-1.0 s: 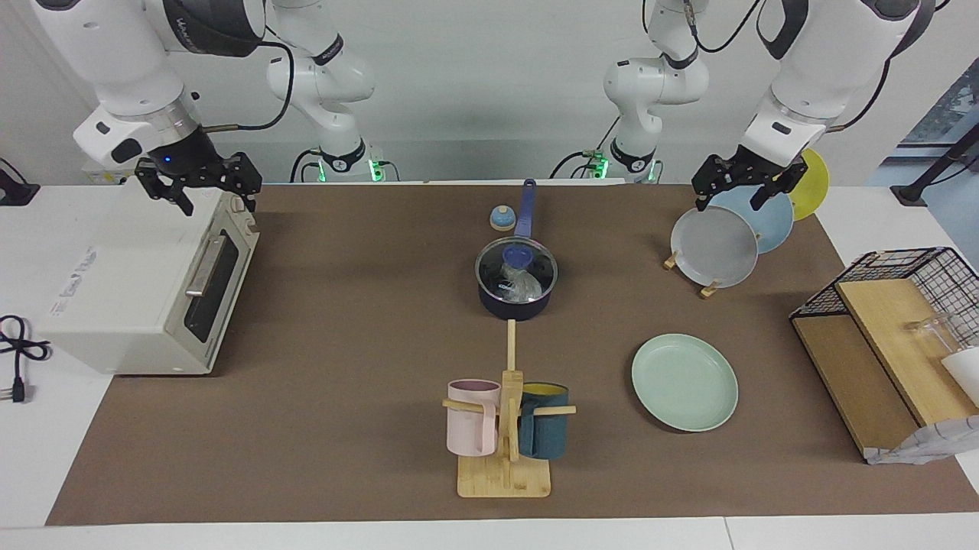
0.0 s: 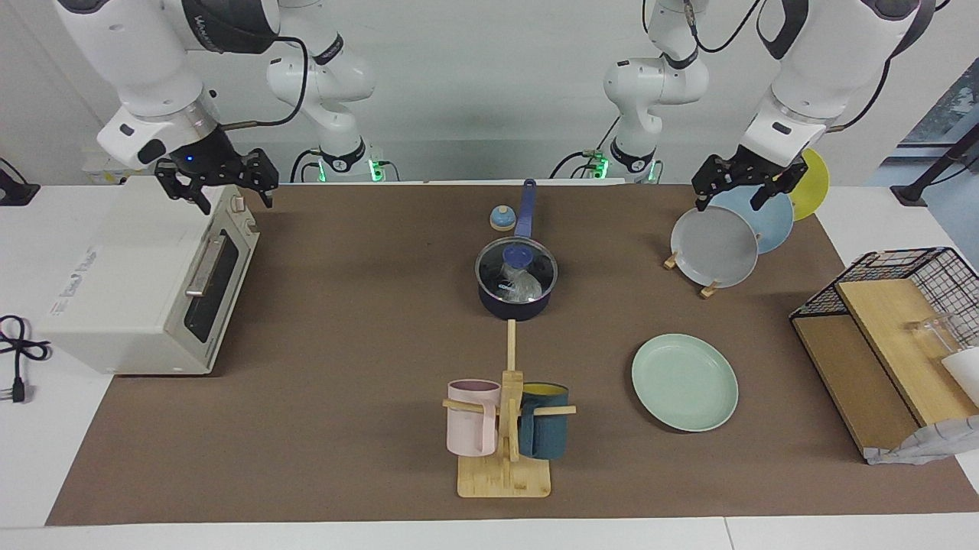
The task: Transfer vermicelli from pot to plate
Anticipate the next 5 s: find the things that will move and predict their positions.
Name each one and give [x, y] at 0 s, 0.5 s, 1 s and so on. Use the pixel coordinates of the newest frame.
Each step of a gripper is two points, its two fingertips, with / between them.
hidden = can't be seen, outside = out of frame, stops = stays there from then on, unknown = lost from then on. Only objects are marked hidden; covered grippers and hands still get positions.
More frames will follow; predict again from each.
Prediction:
glass lid with blue knob: [516, 270] [516, 270] [516, 270] [516, 270] [516, 270] [516, 270] [512, 270] [500, 274] [426, 302] [346, 324] [329, 330]
robot's left gripper: [704, 207]/[754, 206] [704, 207]/[754, 206] [705, 208]/[756, 206] [705, 209]/[756, 207] [704, 210]/[754, 208] [703, 210]/[754, 208] [703, 210]/[754, 209] [702, 211]/[753, 209] [637, 221]/[688, 222] [513, 251]/[555, 252] [498, 273]/[537, 273]
robot's right gripper: [210, 211]/[267, 204] [317, 214]/[371, 208] [463, 234]/[512, 234] [493, 246]/[537, 246] [495, 254]/[538, 253] [496, 257]/[536, 256] [501, 261]/[530, 260] [497, 263]/[524, 261] [414, 291]/[443, 288] [333, 316]/[362, 311] [319, 321]/[345, 316]

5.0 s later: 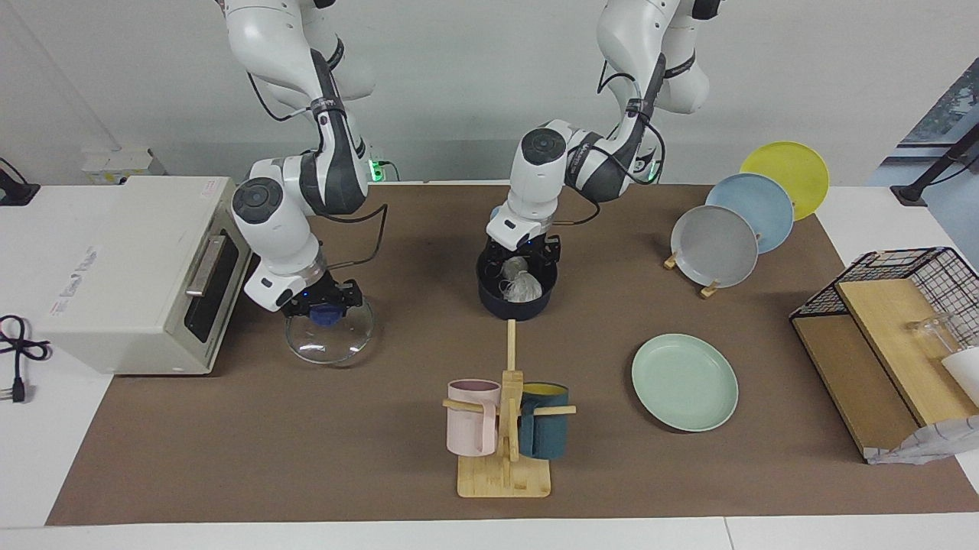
white vermicelli bundle: [519, 281] [518, 281] [521, 281] [558, 265] [684, 303] [690, 363] [682, 384] stops
robot's left gripper: [498, 273]/[537, 273] [495, 281]/[532, 280] [509, 284]/[520, 284] [553, 251]/[564, 250] [684, 295]/[694, 293] [686, 360]/[696, 360] [679, 374]/[689, 375] [678, 363]/[713, 366] [712, 269]/[763, 269] [706, 210]/[757, 209] [707, 201]/[758, 201]
robot's right gripper: [319, 321]/[345, 316] [332, 326]/[357, 322] [322, 325]/[364, 318] [287, 292]/[333, 285] [238, 248]/[291, 244] [240, 234]/[293, 230] [225, 224]/[278, 221] [217, 225]/[271, 223] [202, 217]/[256, 217] stops

